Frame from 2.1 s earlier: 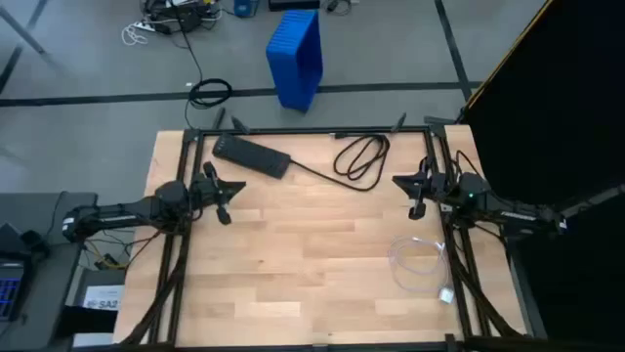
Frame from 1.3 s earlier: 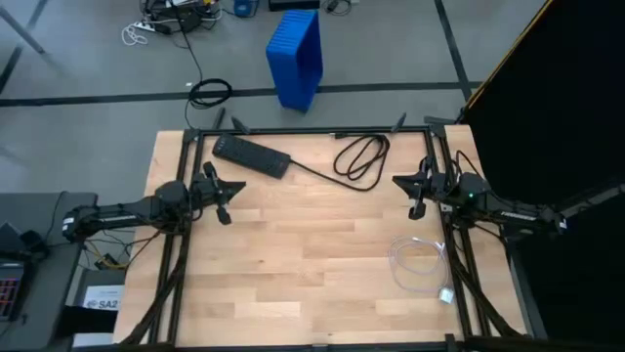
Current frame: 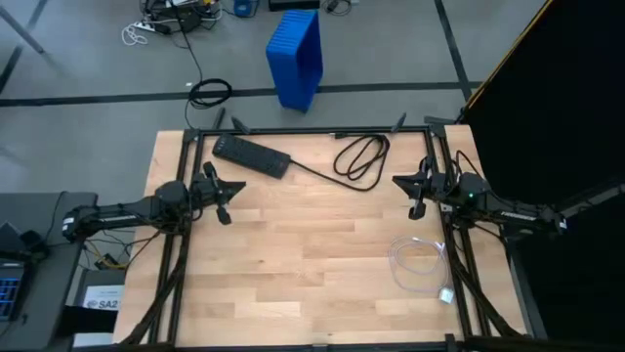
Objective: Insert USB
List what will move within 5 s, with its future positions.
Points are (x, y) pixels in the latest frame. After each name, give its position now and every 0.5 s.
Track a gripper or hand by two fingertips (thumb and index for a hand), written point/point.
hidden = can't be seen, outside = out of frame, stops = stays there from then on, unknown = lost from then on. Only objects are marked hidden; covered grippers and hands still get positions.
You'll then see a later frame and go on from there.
robot's left gripper: (245, 184)/(245, 184) (245, 184)/(245, 184) (242, 179)/(242, 179) (243, 153)/(244, 155) (281, 151)/(285, 167) (295, 151)/(297, 165) (302, 155)/(302, 168) (298, 152)/(297, 162) (298, 167)/(298, 167) (304, 196)/(304, 196) (293, 156)/(293, 159)

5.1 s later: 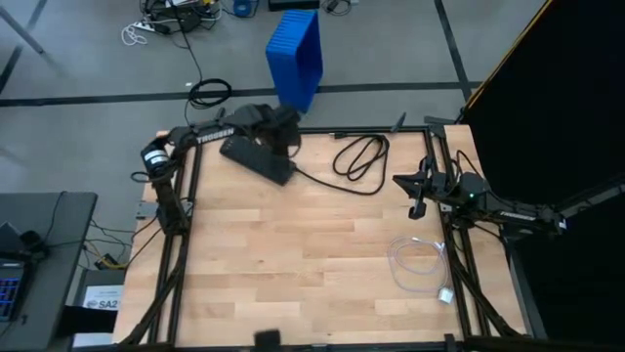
black power strip: (258, 159) (258, 159) (258, 160) (258, 166) (270, 194) (295, 226) (300, 232) stops
operator's hand: outside (219, 312)/(232, 324) (206, 313)/(223, 323) (203, 321)/(219, 330) outside outside outside outside outside outside outside
robot's left gripper: (286, 150)/(287, 155) (256, 130)/(260, 146) (241, 132)/(246, 137) (241, 148)/(242, 149) (256, 180)/(256, 180) (277, 213)/(277, 213) (301, 210)/(301, 211) (311, 245)/(310, 248) (276, 222)/(276, 225) (282, 211)/(282, 216) (282, 184)/(285, 198)
robot's right gripper: (393, 177)/(393, 177) (393, 177)/(393, 177) (393, 177)/(393, 177) (393, 178)/(393, 177) (393, 178)/(393, 177) (393, 177)/(393, 177) (393, 178)/(393, 177) (394, 177)/(394, 177) (402, 173)/(402, 173) (388, 185)/(388, 185) (379, 190)/(380, 188)

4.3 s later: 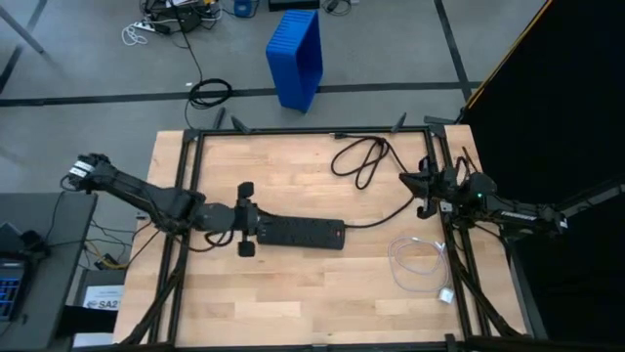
white USB cable: (418, 262) (418, 262) (418, 262) (418, 262) (418, 262) (418, 261) (404, 260) (375, 254) (358, 252) (355, 252) (351, 252)
robot's left gripper: (277, 216)/(277, 220) (281, 194)/(284, 205) (282, 180)/(285, 195) (282, 180)/(286, 195) (286, 185)/(289, 199) (286, 185)/(290, 199) (287, 188)/(290, 202) (296, 197)/(298, 212) (305, 197)/(306, 212) (306, 199)/(308, 213) (305, 206)/(306, 216)
robot's right gripper: (398, 176)/(398, 176) (380, 189)/(380, 188) (389, 204)/(391, 202) (411, 225)/(412, 223) (415, 241)/(416, 237) (418, 236)/(420, 233) (384, 237)/(384, 237) (336, 212)/(336, 212) (305, 217)/(305, 217) (301, 223)/(301, 223) (301, 222)/(301, 222)

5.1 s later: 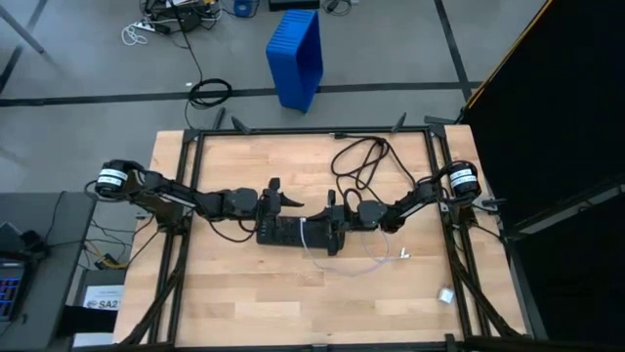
robot's left gripper: (304, 206)/(305, 217) (304, 209)/(303, 225) (307, 206)/(306, 221) (307, 208)/(307, 220) (307, 208)/(307, 219) (307, 214)/(307, 215) (300, 212)/(300, 213) (292, 208)/(293, 209) stops
robot's right gripper: (301, 222)/(301, 222) (302, 220)/(302, 220) (302, 219)/(302, 219) (302, 220)/(302, 220) (302, 220)/(302, 220) (302, 220)/(302, 219) (302, 225)/(302, 217) (347, 224)/(348, 216) (407, 272)/(410, 263) (446, 300)/(450, 292) (452, 313)/(455, 305)

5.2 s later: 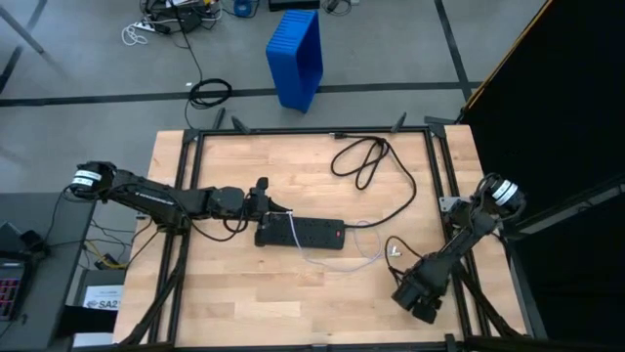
white USB cable: (343, 248) (343, 248) (343, 249) (343, 250) (343, 250) (342, 252) (340, 254) (337, 260) stops
white USB charger: hidden (434, 271) hidden hidden hidden hidden (358, 243) (330, 235) (307, 232) (302, 234) (301, 234)
robot's left gripper: (292, 212)/(292, 213) (292, 213)/(292, 213) (291, 214)/(291, 215) (292, 216)/(292, 217) (292, 216)/(292, 217) (292, 216)/(292, 217) (293, 220)/(293, 221) (292, 236)/(292, 236) (300, 232)/(300, 233) stops
robot's right gripper: (439, 304)/(442, 297) (412, 275)/(413, 269) (426, 270)/(428, 265) (431, 275)/(437, 267) (435, 276)/(443, 265) (424, 270)/(427, 264) (364, 258)/(365, 250) (322, 235)/(324, 227) (302, 232)/(303, 224) (294, 240)/(294, 232) (295, 235)/(296, 227)

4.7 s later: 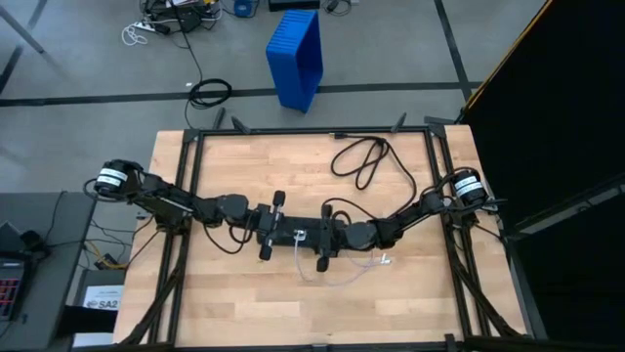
robot's left gripper: (304, 231)/(304, 231) (303, 231)/(303, 232) (303, 229)/(303, 229) (302, 230)/(302, 230) (299, 227)/(299, 228) (300, 226)/(300, 226) (299, 226)/(299, 226) (298, 227)/(298, 227) (299, 226)/(299, 228) (301, 222)/(299, 231) (299, 215)/(299, 225)

